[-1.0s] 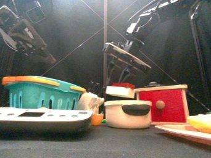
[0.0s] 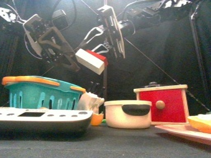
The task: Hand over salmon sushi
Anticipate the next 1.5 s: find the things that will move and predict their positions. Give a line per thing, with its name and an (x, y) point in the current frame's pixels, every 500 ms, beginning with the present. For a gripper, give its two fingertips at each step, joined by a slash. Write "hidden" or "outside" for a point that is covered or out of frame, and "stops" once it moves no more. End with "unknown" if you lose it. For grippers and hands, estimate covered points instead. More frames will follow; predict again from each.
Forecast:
left gripper: (75, 54)/(79, 70) (85, 52)/(82, 66) (87, 61)/(86, 70) (87, 62)/(87, 73)

